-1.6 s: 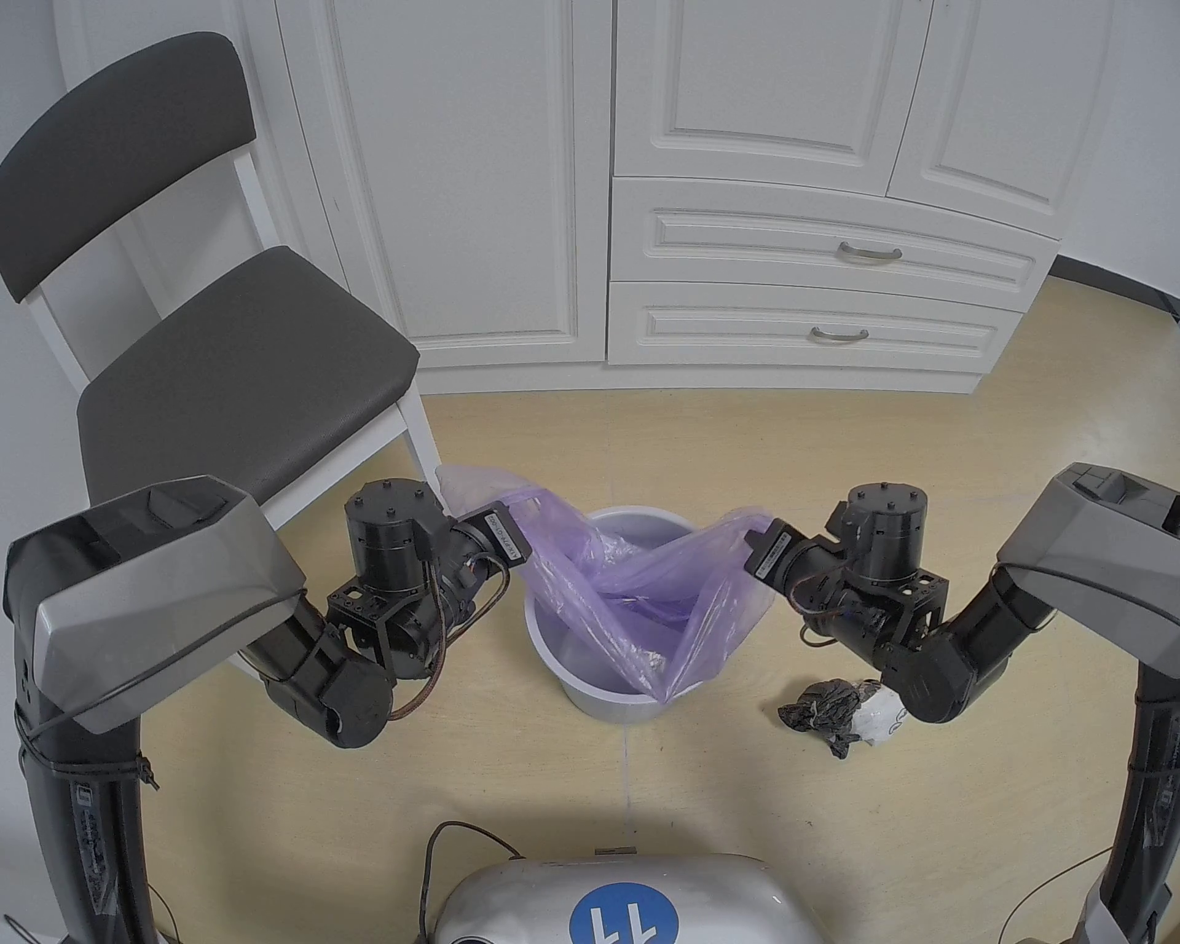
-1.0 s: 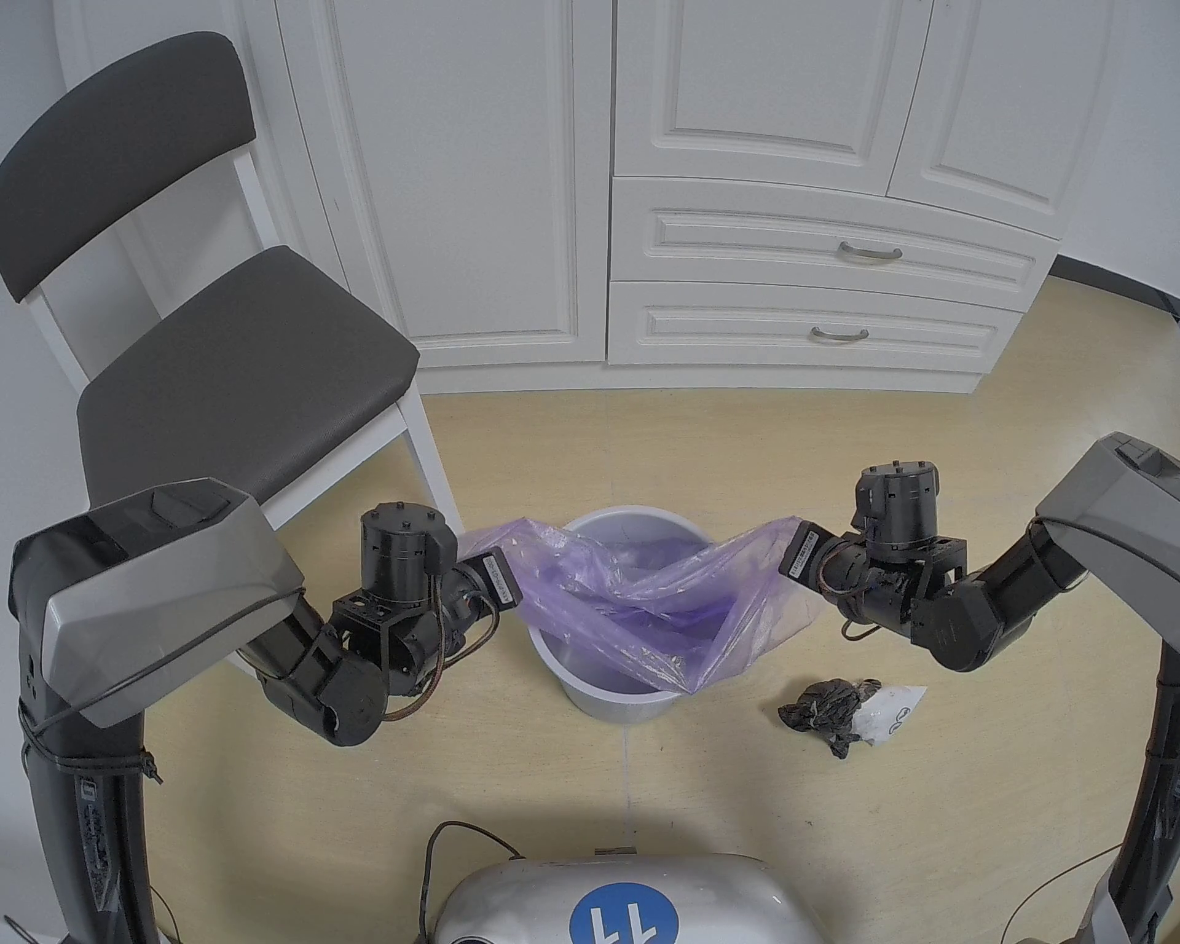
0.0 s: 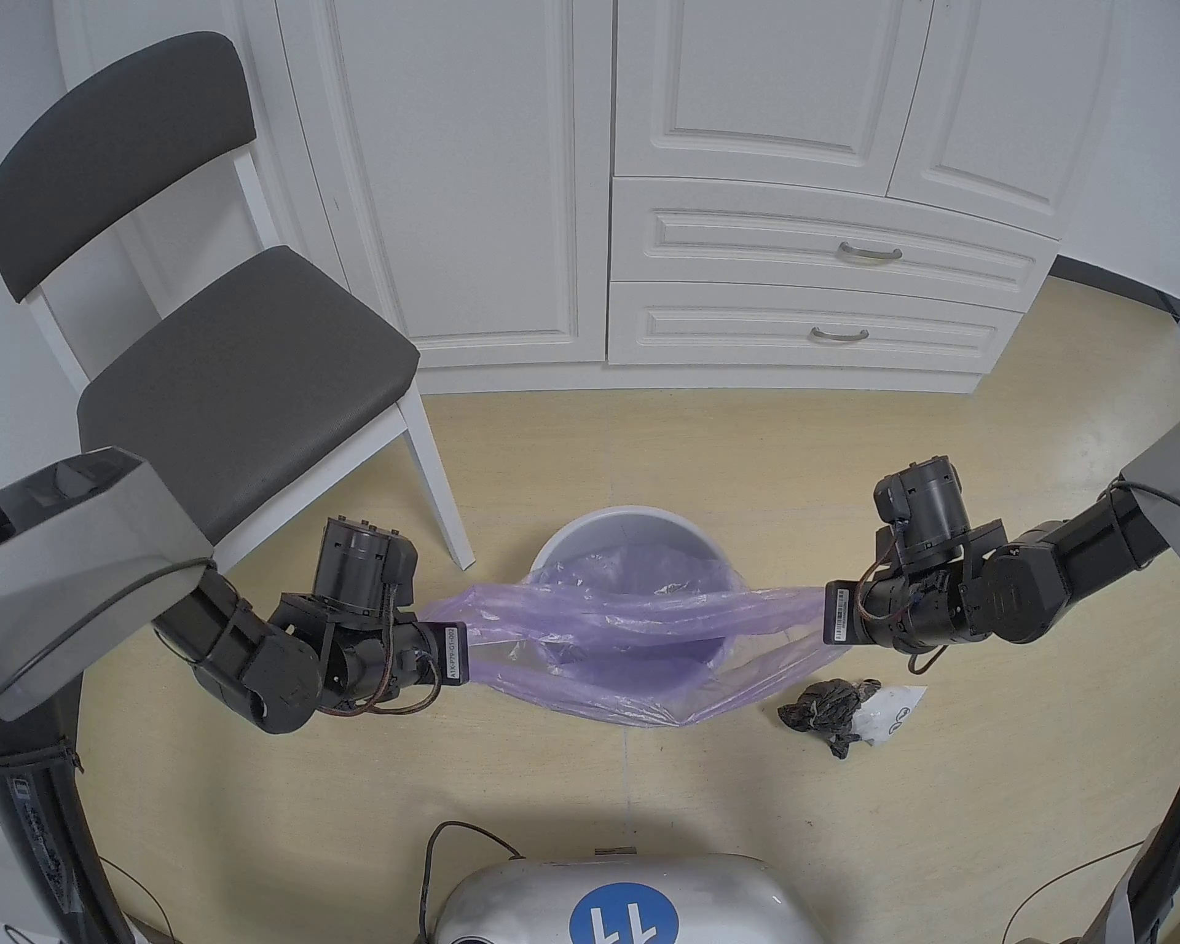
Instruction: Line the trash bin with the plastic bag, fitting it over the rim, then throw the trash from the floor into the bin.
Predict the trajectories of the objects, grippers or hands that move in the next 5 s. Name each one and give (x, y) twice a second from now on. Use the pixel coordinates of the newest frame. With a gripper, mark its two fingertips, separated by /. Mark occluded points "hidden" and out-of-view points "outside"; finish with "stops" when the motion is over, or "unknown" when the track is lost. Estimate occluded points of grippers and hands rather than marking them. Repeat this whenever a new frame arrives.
purple plastic bag: (634, 643) (636, 652) (637, 661) (640, 664) (642, 667) (642, 668) (635, 650) (628, 642) (621, 639) (616, 645) (619, 650)
robot's left gripper: (447, 646)/(452, 647) (447, 658)/(452, 659) (447, 662)/(452, 663) (443, 670)/(448, 671) (438, 680)/(443, 681) (449, 687)/(454, 688) (471, 648)/(476, 648) (452, 598)/(456, 597) (442, 652)/(447, 652) (436, 647)/(441, 648) (420, 676)/(425, 677)
robot's right gripper: (837, 621)/(842, 621) (853, 647)/(858, 646) (856, 656)/(861, 655) (868, 665)/(872, 664) (878, 669)/(882, 667) (870, 678)/(874, 676) (836, 650)/(840, 649) (796, 603)/(800, 603) (805, 609)/(810, 609) (782, 592)/(787, 592) (830, 642)/(834, 641)

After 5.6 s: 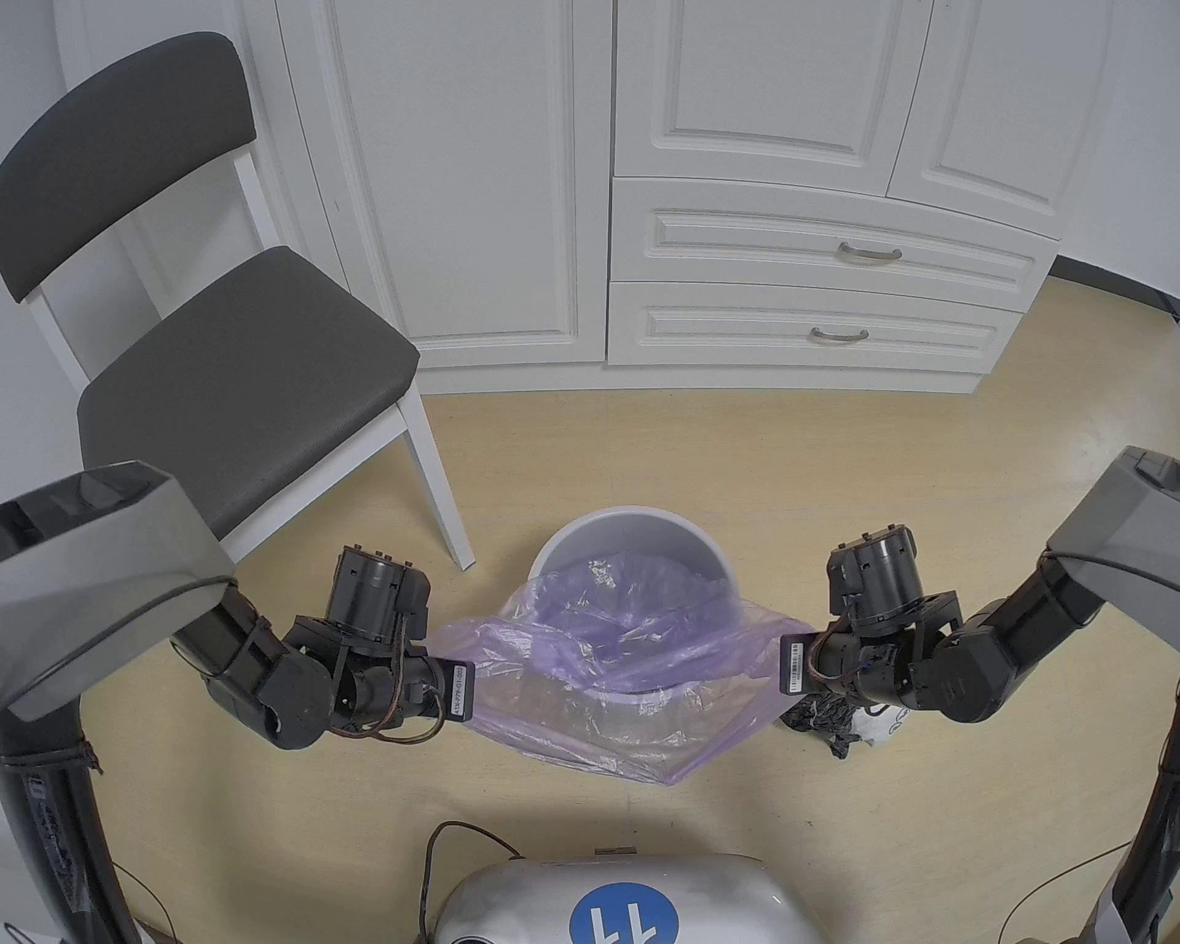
purple plastic bag: (629, 666) (622, 638) (614, 624) (614, 625) (617, 630) (620, 636) (632, 642) (634, 649) (638, 655) stops
robot's left gripper: (452, 682)/(457, 683) (453, 619)/(458, 618) (432, 600)/(437, 600) (439, 609)/(443, 608) (424, 613)/(428, 613) (446, 627)/(450, 626) (472, 645)/(476, 644) (477, 654)/(481, 654) (481, 660)/(486, 660) stops
robot's right gripper: (797, 653)/(802, 653) (765, 614)/(769, 615) (784, 596)/(788, 596) (771, 593)/(775, 594) (749, 591)/(753, 592) (755, 609)/(758, 609) (785, 620)/(789, 621) (794, 629)/(798, 629) (801, 637)/(805, 637) (804, 648)/(807, 648) (802, 652)/(811, 651)

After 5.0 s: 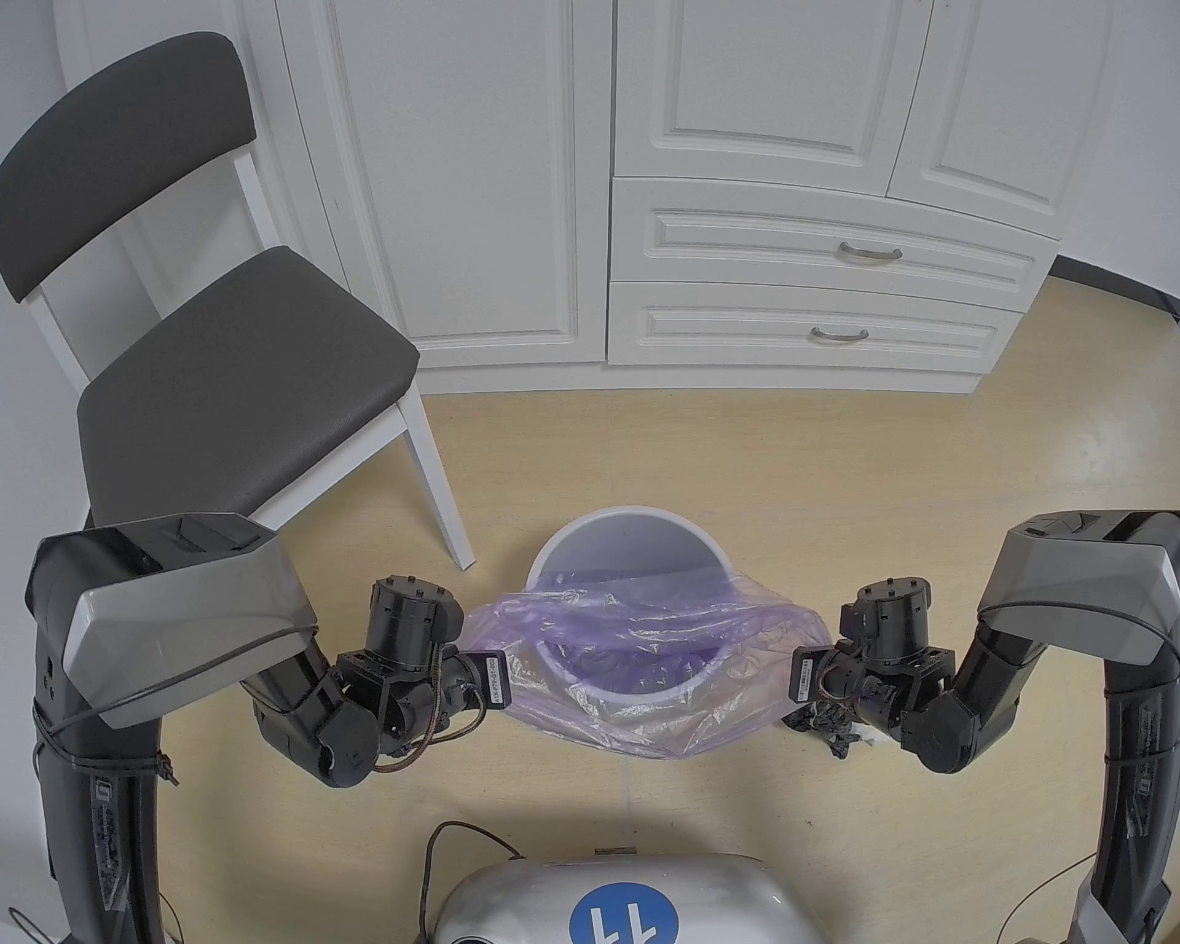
purple plastic bag: (643, 662) (643, 667) (652, 648) (660, 629) (660, 618) (660, 638) (662, 642) (655, 632) (631, 651) stops
robot's left gripper: (486, 665)/(491, 665) (486, 664)/(491, 664) (486, 662)/(490, 662) (486, 662)/(490, 662) (486, 662)/(491, 662) (489, 664)/(494, 664) (487, 659)/(492, 659) (458, 644)/(463, 643) (445, 636)/(450, 636) (479, 643)/(483, 643) (475, 640)/(479, 639)
robot's right gripper: (802, 652)/(811, 651) (789, 666)/(863, 647) (810, 642)/(877, 627) (827, 596)/(886, 598) (841, 561)/(895, 573) (829, 599)/(889, 597) (825, 615)/(883, 612) (853, 619)/(892, 619) (864, 606)/(908, 608) (827, 600)/(894, 593) (824, 603)/(894, 591)

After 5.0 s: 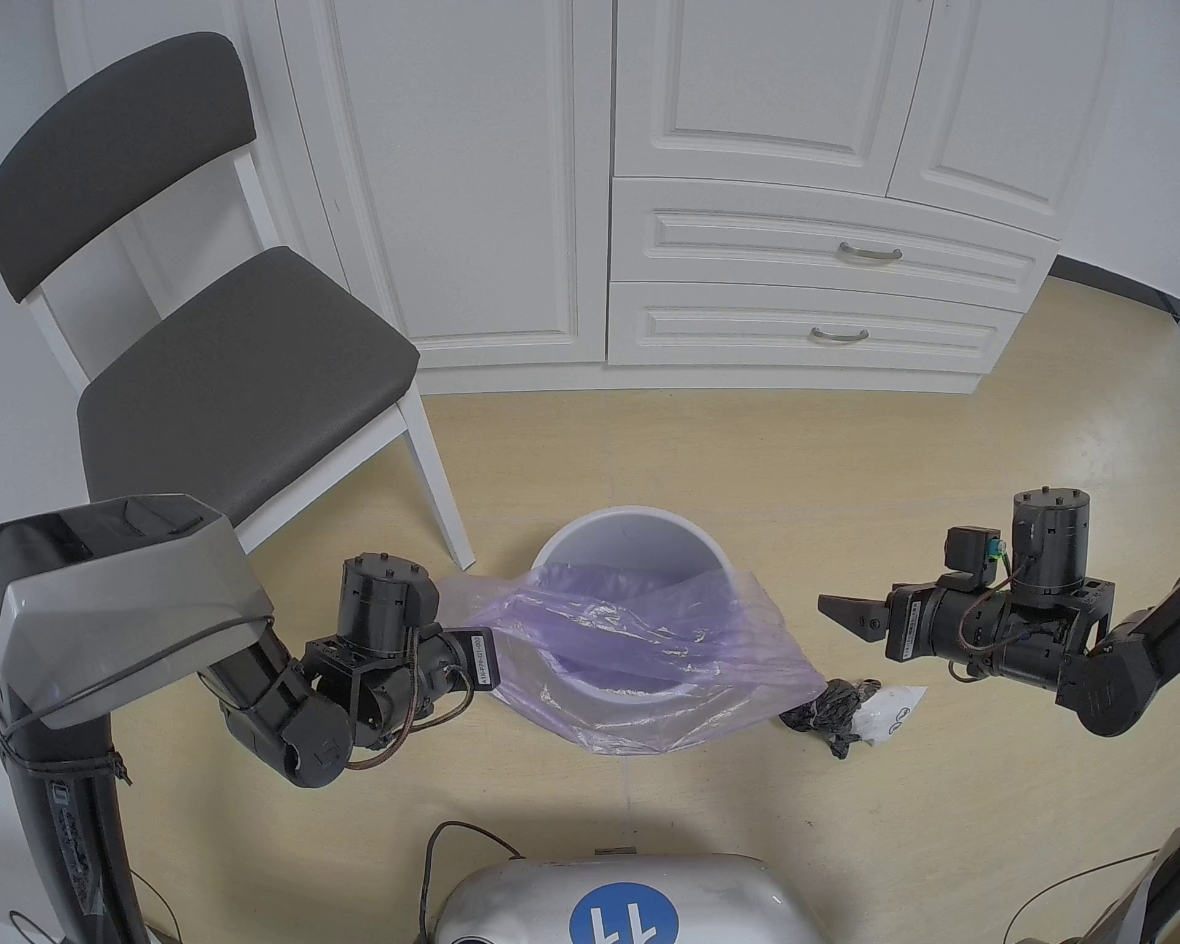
purple plastic bag: (636, 655) (636, 656) (631, 656) (624, 658) (620, 660) (617, 659) (616, 655) (631, 623) (627, 610) (627, 610) (636, 608)
robot's left gripper: (475, 640)/(479, 639) (442, 654)/(507, 654) (421, 664)/(511, 670) (383, 661)/(483, 667) (347, 635)/(450, 638) (333, 642)/(437, 646) (332, 641)/(436, 644) (336, 639)/(441, 643) (346, 647)/(452, 655) (354, 653)/(463, 664) (354, 650)/(464, 664)
robot's right gripper: (824, 603)/(894, 591) (828, 607)/(899, 590) (831, 610)/(903, 588) (829, 616)/(904, 592) (736, 680)/(810, 603) (653, 692)/(718, 622) (655, 628)/(658, 625) (646, 499)/(650, 498) (625, 479)/(662, 480) (634, 502)/(706, 500) (685, 523)/(760, 517)

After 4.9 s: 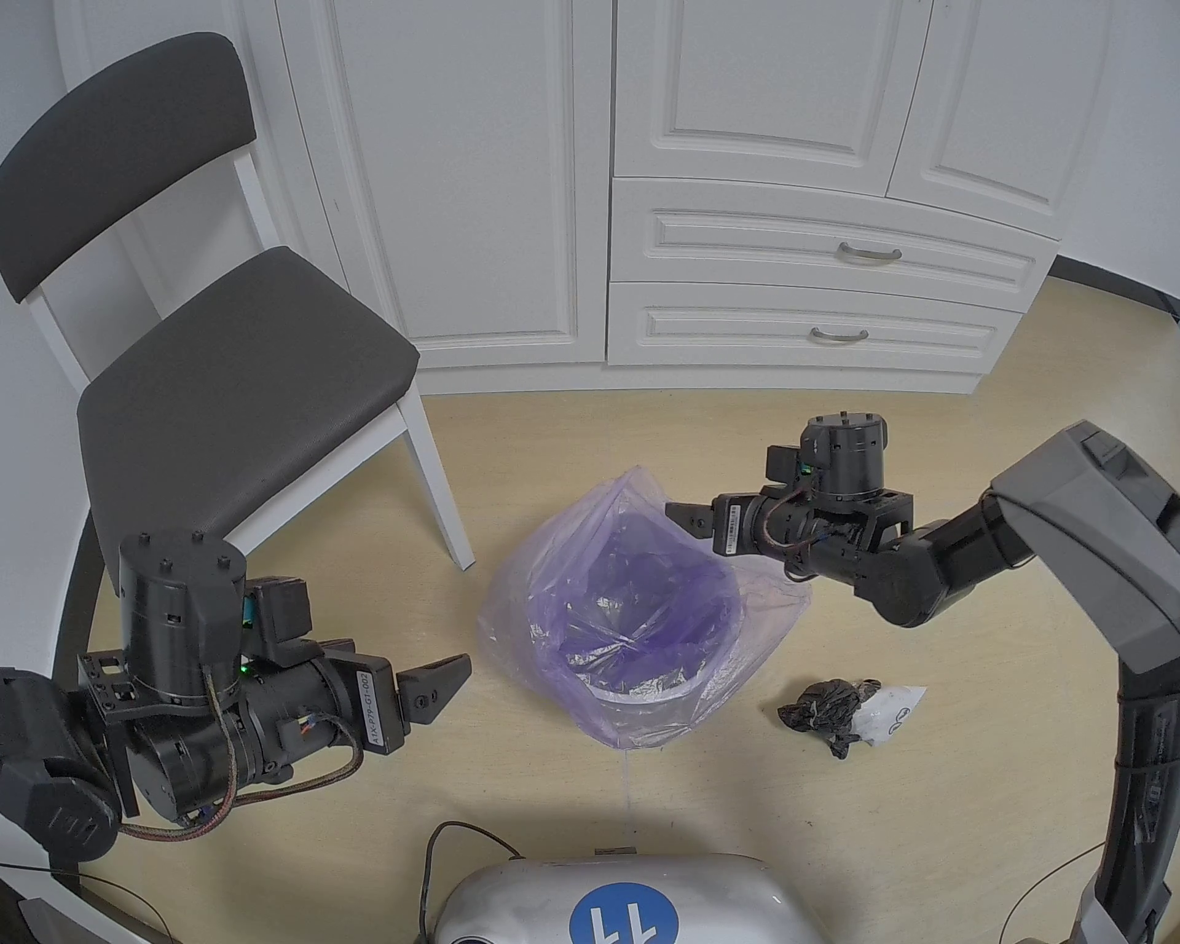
robot's left gripper: (354, 653)/(465, 668) (348, 637)/(458, 650) (414, 578)/(525, 587) (499, 552)/(594, 559) (476, 545)/(560, 545) (450, 530)/(532, 526) (435, 520)/(513, 513) (433, 520)/(508, 509) (437, 534)/(510, 521) (428, 537)/(500, 524) (424, 513)/(502, 499)
robot's right gripper: (671, 511)/(746, 506) (740, 498)/(818, 493) (771, 523)/(851, 517) (732, 550)/(812, 543) (724, 569)/(802, 564) (739, 544)/(814, 548) (735, 521)/(805, 538) (735, 513)/(802, 535) (740, 531)/(804, 552) (740, 537)/(806, 557) (751, 530)/(820, 546)

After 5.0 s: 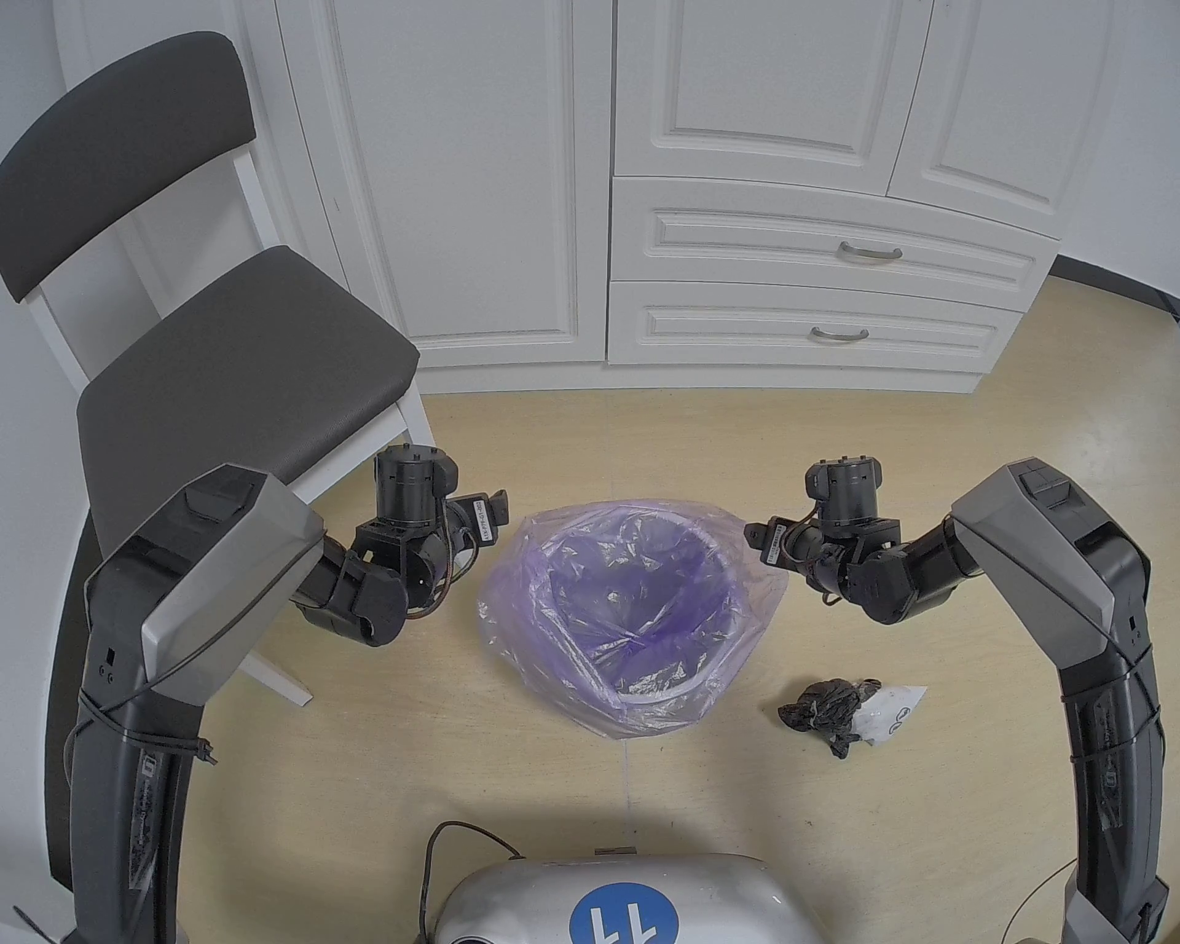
robot's left gripper: (424, 513)/(502, 499) (433, 502)/(517, 492) (445, 504)/(534, 498) (446, 511)/(536, 511) (446, 512)/(537, 513) (460, 520)/(552, 524) (466, 557)/(557, 565) (466, 577)/(552, 585) (431, 590)/(516, 599) (406, 605)/(489, 616) (415, 621)/(495, 631)
robot's right gripper: (751, 530)/(820, 546) (754, 531)/(827, 542) (761, 530)/(835, 536) (757, 543)/(835, 543) (758, 542)/(836, 541) (764, 548)/(842, 543) (772, 566)/(849, 553) (763, 593)/(839, 577) (759, 625)/(833, 605) (748, 646)/(821, 624) (747, 658)/(819, 635)

